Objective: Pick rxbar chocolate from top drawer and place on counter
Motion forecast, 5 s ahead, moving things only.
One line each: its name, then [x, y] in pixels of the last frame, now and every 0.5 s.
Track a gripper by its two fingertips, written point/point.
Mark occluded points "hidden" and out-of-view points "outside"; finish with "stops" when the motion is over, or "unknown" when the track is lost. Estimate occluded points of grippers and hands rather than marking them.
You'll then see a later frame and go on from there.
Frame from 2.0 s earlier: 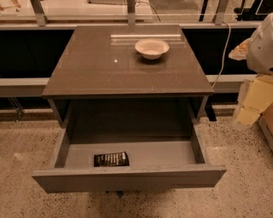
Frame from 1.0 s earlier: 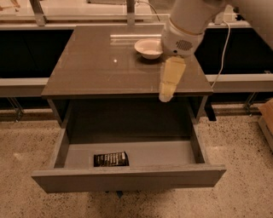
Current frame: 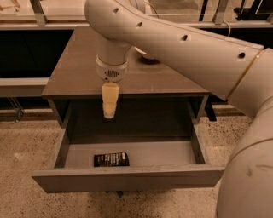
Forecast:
robot gripper with yellow fingers: [109, 116]/[112, 66] [107, 123]/[111, 75] [105, 130]/[108, 84] [100, 143]/[104, 98] [95, 156]/[100, 112] [92, 166]/[97, 124] [92, 172]/[97, 132] [97, 174]/[100, 138] [103, 177]/[105, 144] [108, 178]/[110, 146] [113, 178]/[114, 147]

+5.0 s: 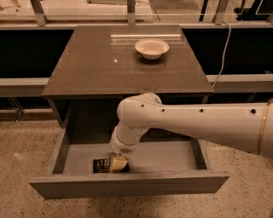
black rxbar chocolate bar: [111, 165] [111, 165] [111, 165] [110, 166] [109, 167] [108, 162] [106, 151] [108, 158] [108, 167] stops
robot gripper with yellow fingers: [113, 178]/[114, 147] [118, 178]/[116, 149] [118, 179]/[116, 150] [117, 178]/[114, 155] [115, 175]/[112, 159] [113, 167]/[111, 153] [112, 155]/[110, 141] [112, 141]/[110, 136] [112, 139]/[110, 134] [113, 141]/[111, 133] [116, 151]/[113, 131]

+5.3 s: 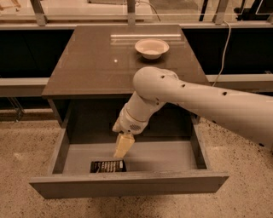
black rxbar chocolate bar: [108, 167] [108, 167] [108, 167] [108, 167] [108, 167] [108, 167] [108, 167] [111, 165] [112, 159] [113, 150] [113, 142]
robot gripper with yellow fingers: [118, 157]/[114, 129] [117, 164]/[114, 128] [115, 169]/[113, 132] [111, 174]/[110, 140] [109, 178]/[107, 148] [109, 179]/[107, 152] [109, 178]/[106, 156] [111, 173]/[109, 156] [112, 166]/[110, 150] [113, 157]/[111, 142] [113, 149]/[110, 133]

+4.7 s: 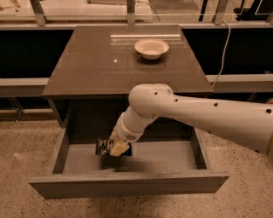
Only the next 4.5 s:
black rxbar chocolate bar: [113, 147] [113, 140] [113, 133] [119, 113] [127, 90] [123, 88] [119, 89] [120, 87] [126, 85] [130, 83]
robot gripper with yellow fingers: [114, 155]/[111, 139] [113, 147]/[110, 131] [113, 141]/[109, 124] [120, 120]/[115, 104] [128, 97]/[124, 83] [124, 92]/[121, 81] [119, 92]/[116, 82] [120, 92]/[119, 78] [127, 91]/[128, 66] [132, 91]/[135, 58]

